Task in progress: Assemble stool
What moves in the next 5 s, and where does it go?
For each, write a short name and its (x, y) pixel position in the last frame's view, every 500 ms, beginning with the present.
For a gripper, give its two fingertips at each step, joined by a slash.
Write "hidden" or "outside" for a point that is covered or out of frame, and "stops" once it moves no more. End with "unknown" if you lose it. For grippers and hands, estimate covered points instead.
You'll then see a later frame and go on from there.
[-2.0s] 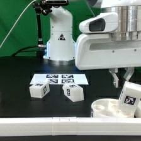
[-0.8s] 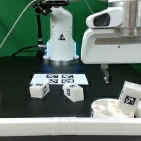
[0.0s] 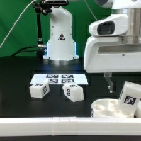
white stool leg: (130, 98) (130, 98) (130, 97) (130, 97) (129, 96) (130, 96) (132, 95) (132, 95) (132, 95) (128, 94) (128, 94)
round white stool seat: (113, 111) (114, 111) (115, 111) (117, 111) (118, 111) (118, 111) (118, 111) (117, 111) (117, 108) (116, 110) (116, 110)
gripper: (116, 91)/outside (122, 89)/(138, 88) (122, 89)/(138, 89) (124, 89)/(140, 90) (126, 88)/(140, 90) (131, 88)/(139, 91) (135, 87)/(139, 92) (137, 87)/(138, 92) (140, 86)/(139, 92) outside/(140, 89) outside

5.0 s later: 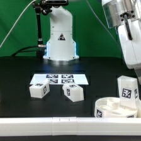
gripper: outside (139, 69)/outside (134, 71)/outside (132, 71)/outside (132, 72)/outside (132, 79)/outside (132, 81)/outside (130, 88)/(140, 80) (131, 88)/(138, 82) (130, 88)/(137, 84) (128, 88)/(138, 84)

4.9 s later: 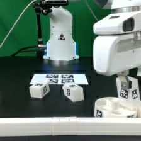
white stool leg: (129, 94) (130, 94) (131, 94) (133, 94) (133, 95) (134, 96) (135, 96) stops
gripper: (128, 88)/(138, 84) (126, 87)/(140, 85) (125, 86)/(140, 86) (125, 86)/(139, 87) (126, 85)/(136, 88) (132, 85)/(134, 89) (133, 85)/(132, 89) (139, 78)/(139, 86) (136, 77)/outside (134, 76)/outside (131, 78)/outside

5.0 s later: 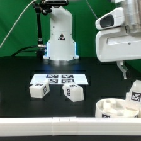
white stool leg: (135, 97) (135, 97) (135, 97) (135, 97) (134, 97) (134, 98) (133, 98) (133, 98) (132, 99) (130, 98) (129, 97)
gripper: (131, 78)/outside (133, 82)/outside (134, 85)/outside (137, 90)/outside (127, 92)/(135, 85) (130, 92)/(134, 88) (128, 91)/(136, 88) (126, 91)/(140, 89) (125, 91)/(140, 90) (124, 89)/(139, 90) (130, 88)/(140, 90)

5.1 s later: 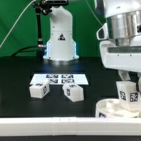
gripper: (131, 88)/(140, 90) (133, 87)/(138, 90) (137, 87)/(137, 91) outside (137, 76)/outside (133, 72)/outside (129, 75)/outside (130, 76)/outside (132, 80)/outside (132, 83)/outside (129, 90)/(137, 82)

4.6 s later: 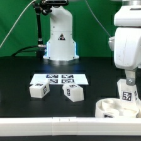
white stool leg: (128, 96) (128, 96) (128, 96) (128, 95) (129, 95) (130, 95) (131, 95) (132, 95) (133, 95) (134, 96) (135, 95)
round white stool seat: (117, 111) (117, 111) (117, 111) (117, 111) (116, 110) (116, 110) (116, 109) (116, 109) (116, 108) (115, 105) (114, 101)
gripper: (133, 84)/(140, 76) (129, 91)/(137, 83) (130, 90)/(134, 85) (128, 89)/(135, 86) (125, 88)/(138, 87) (124, 87)/(139, 87) (124, 86)/(139, 88) (127, 86)/(138, 89) (132, 85)/(138, 88) (135, 85)/(137, 89) outside

